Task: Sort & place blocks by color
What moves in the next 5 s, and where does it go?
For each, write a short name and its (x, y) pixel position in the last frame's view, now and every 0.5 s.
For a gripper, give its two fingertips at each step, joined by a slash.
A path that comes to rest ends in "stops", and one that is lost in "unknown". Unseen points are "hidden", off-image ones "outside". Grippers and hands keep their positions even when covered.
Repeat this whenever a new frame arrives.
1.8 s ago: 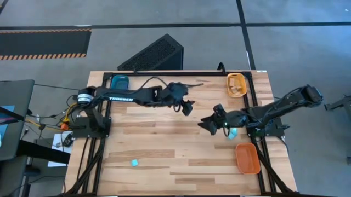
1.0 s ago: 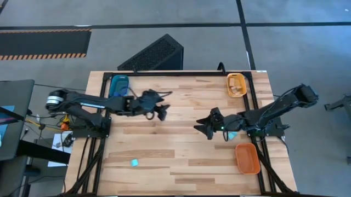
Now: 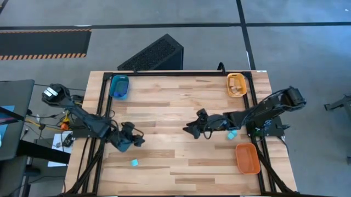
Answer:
turquoise cube: (134, 163) (134, 163) (134, 163) (134, 163) (134, 163) (134, 163) (134, 163) hidden hidden hidden (180, 130)
robot's left gripper: (140, 139)/(145, 140) (146, 146)/(151, 148) (147, 152)/(153, 152) (153, 154)/(155, 157) (138, 155)/(140, 163) (132, 154)/(136, 164) (134, 155)/(136, 164) (139, 157)/(140, 160) (151, 150)/(152, 153) (171, 140)/(172, 143) (183, 125)/(183, 128)
robot's right gripper: (183, 128)/(186, 125) (180, 137)/(183, 132) (181, 138)/(185, 133) (183, 141)/(187, 135) (186, 141)/(189, 135) (186, 141)/(189, 134) (187, 145)/(190, 138) (186, 143)/(190, 137) (192, 144)/(196, 138) (199, 140)/(202, 132) (200, 131)/(202, 121)

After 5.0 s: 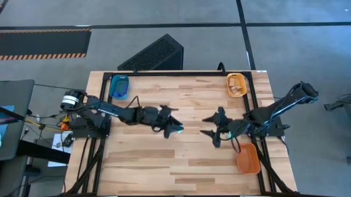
turquoise cube: (180, 130) (185, 110) (186, 100) (190, 93) (190, 87) (190, 87) (188, 90) (191, 89) (193, 84) stops
robot's left gripper: (183, 125)/(183, 128) (189, 107)/(189, 109) (188, 97)/(189, 98) (194, 90)/(194, 90) (194, 84)/(193, 84) (194, 83)/(193, 84) (192, 86)/(189, 88) (196, 84)/(193, 86) (197, 79)/(196, 80) (198, 80)/(196, 81) (198, 82)/(197, 83)
robot's right gripper: (200, 131)/(202, 121) (198, 117)/(201, 106) (202, 103)/(208, 94) (198, 102)/(204, 93) (198, 100)/(203, 90) (198, 91)/(204, 81) (194, 89)/(200, 78) (193, 91)/(198, 79) (192, 97)/(196, 84) (193, 92)/(198, 79) (193, 91)/(198, 78)

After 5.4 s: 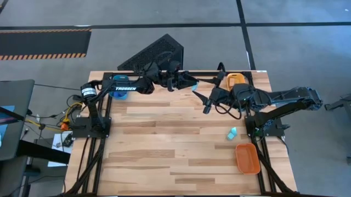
turquoise cube: (195, 85) (195, 85) (195, 85) (196, 86) (203, 91) (220, 106) hidden hidden hidden hidden hidden
robot's left gripper: (198, 81)/(197, 83) (199, 82)/(197, 83) (199, 82)/(198, 83) (199, 81)/(198, 82) (201, 84)/(200, 86) (202, 88)/(202, 91) (200, 99)/(202, 104) (198, 92)/(201, 97) (193, 82)/(195, 87) (189, 70)/(193, 76) (190, 70)/(193, 75)
robot's right gripper: (192, 90)/(198, 78) (191, 89)/(196, 77) (193, 87)/(195, 80) (193, 87)/(195, 80) (200, 92)/(203, 86) (218, 108)/(220, 102) (227, 130)/(230, 125) (242, 143)/(246, 139) (248, 149)/(252, 145) (248, 151)/(253, 147) (248, 152)/(254, 148)

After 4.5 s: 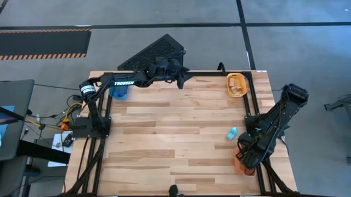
turquoise triangular block: (234, 131) (234, 131) (234, 131) (234, 131) (234, 131) hidden (234, 131) (234, 131) (233, 133) (233, 134) (223, 126)
robot's left gripper: (189, 70)/(193, 76) (190, 70)/(193, 75) (190, 70)/(193, 75) (189, 78)/(192, 81) (189, 83)/(192, 87) (188, 81)/(191, 85) (183, 83)/(187, 86) (180, 89)/(184, 93) (179, 95)/(182, 99) (177, 101)/(181, 106) (181, 104)/(184, 110)
robot's right gripper: (248, 151)/(253, 147) (248, 152)/(254, 148) (249, 151)/(255, 147) (248, 161)/(254, 155) (239, 150)/(246, 145) (231, 129)/(239, 127) (230, 126)/(239, 125) (230, 128)/(238, 125) (228, 132)/(236, 129) (229, 133)/(233, 131) (216, 122)/(220, 121)

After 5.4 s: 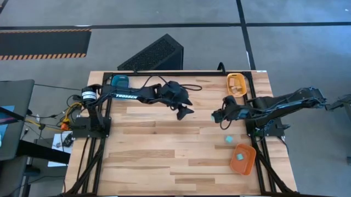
turquoise triangular block: (213, 118) (209, 115) (205, 112) (204, 110) (203, 108) (206, 105) (206, 105) (206, 105) (205, 105) (205, 103) (205, 101)
robot's left gripper: (192, 105)/(193, 112) (205, 112)/(202, 121) (208, 106)/(206, 119) (208, 102)/(208, 118) (210, 100)/(210, 116) (210, 98)/(210, 114) (211, 98)/(211, 111) (211, 102)/(211, 106) (211, 102)/(211, 107) (210, 100)/(210, 105) (209, 97)/(210, 101)
robot's right gripper: (212, 115)/(215, 114) (207, 111)/(209, 110) (205, 109)/(206, 108) (204, 108)/(205, 108) (203, 106)/(204, 106) (208, 102)/(208, 101) (207, 103)/(207, 103) (207, 103)/(207, 103) (207, 104)/(207, 103) (207, 102)/(207, 101) (213, 93)/(214, 91)

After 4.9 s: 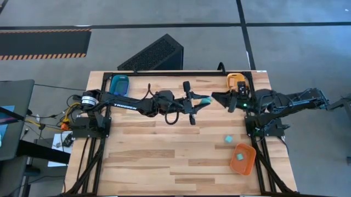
turquoise triangular block: (205, 101) (205, 104) (206, 112) (213, 119) (218, 121) (222, 126) (226, 136) (228, 143) (230, 146) (234, 152) (234, 156)
robot's left gripper: (209, 97)/(210, 101) (209, 101)/(209, 105) (211, 108)/(211, 113) (217, 117)/(218, 121) (218, 116)/(218, 120) (231, 125)/(232, 129) (234, 135)/(233, 139) (232, 141)/(232, 145) (233, 142)/(233, 146) (239, 150)/(239, 154) (238, 155)/(237, 159)
robot's right gripper: (211, 96)/(212, 94) (216, 90)/(218, 87) (213, 90)/(216, 87) (212, 93)/(214, 90) (212, 95)/(213, 91) (212, 106)/(212, 102) (216, 115)/(215, 110) (214, 126)/(213, 121) (213, 124)/(212, 120) (212, 120)/(212, 116) (208, 127)/(208, 122)

